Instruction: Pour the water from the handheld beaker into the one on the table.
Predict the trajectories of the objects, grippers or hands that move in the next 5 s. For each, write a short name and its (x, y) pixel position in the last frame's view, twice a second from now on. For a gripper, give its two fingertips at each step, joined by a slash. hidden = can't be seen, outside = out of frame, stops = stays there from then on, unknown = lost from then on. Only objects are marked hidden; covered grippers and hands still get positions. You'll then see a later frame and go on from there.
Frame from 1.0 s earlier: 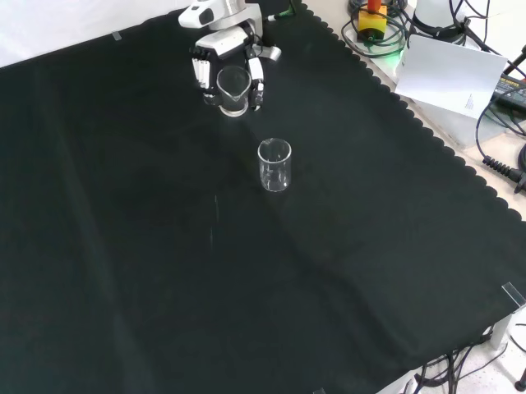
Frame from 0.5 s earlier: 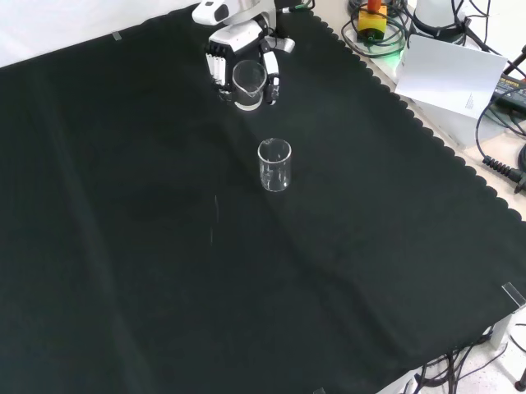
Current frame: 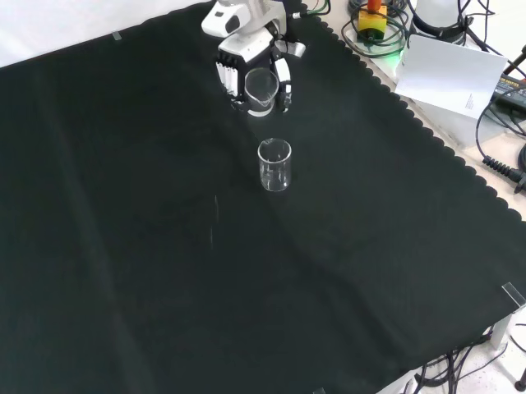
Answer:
clear glass beaker: (261, 92) (268, 103) (271, 112) (274, 119) (271, 119) (271, 121) (272, 123) (273, 124) stops
black and white robot gripper: (241, 108)/(285, 108) (246, 120)/(290, 119) (250, 129)/(294, 124) (253, 136)/(297, 129) (250, 137)/(294, 129) (249, 139)/(294, 130) (250, 140)/(295, 131) stops

